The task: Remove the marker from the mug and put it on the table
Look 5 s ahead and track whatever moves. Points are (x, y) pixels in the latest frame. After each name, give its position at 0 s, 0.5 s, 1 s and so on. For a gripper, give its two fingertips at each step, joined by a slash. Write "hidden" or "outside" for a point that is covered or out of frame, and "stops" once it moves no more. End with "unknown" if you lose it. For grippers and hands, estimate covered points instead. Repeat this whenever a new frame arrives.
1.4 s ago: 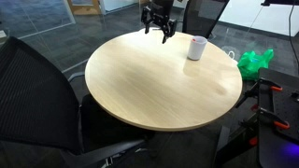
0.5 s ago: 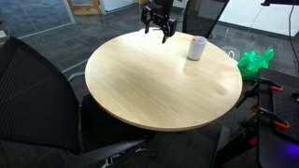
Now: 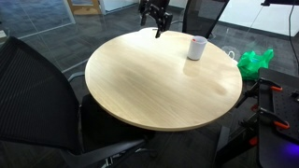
gripper: (143, 25)/(156, 37) (147, 9)/(155, 24) (168, 5)/(172, 19) (183, 2)/(186, 16) (184, 1)/(187, 14) outside/(199, 8) (206, 2)/(207, 11) (211, 9)/(208, 17) (211, 9)/(207, 17) (214, 13)/(207, 19) (210, 19)/(203, 25)

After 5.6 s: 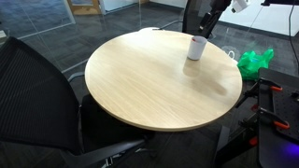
red and white marker: (194, 48) (194, 48) (194, 48) (194, 48) (194, 48) (194, 48) hidden hidden hidden (196, 41) (199, 28)
gripper: (206, 28)/(200, 32) (207, 30)/(202, 33) (206, 32)/(202, 35) (202, 34)/(199, 37) (198, 37)/(195, 40) (197, 39)/(194, 41) (195, 40)/(193, 43) (194, 42)/(192, 43) (194, 41)/(193, 43) (197, 35)/(196, 36) (201, 21)/(199, 22)

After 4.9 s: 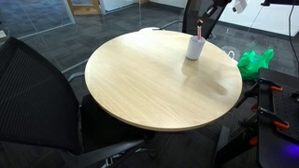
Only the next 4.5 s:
red and white marker: (199, 30) (199, 15) (193, 19) (192, 39) (191, 59) (184, 72) (184, 77) (183, 81) stops
gripper: (200, 23)/(199, 25) (202, 5)/(200, 7) (193, 8)/(192, 10) (193, 32)/(194, 35) (187, 53)/(187, 55) (181, 66)/(181, 68) (179, 71)/(178, 73) (177, 74)/(177, 76) (177, 72)/(175, 80) (175, 66)/(173, 77)

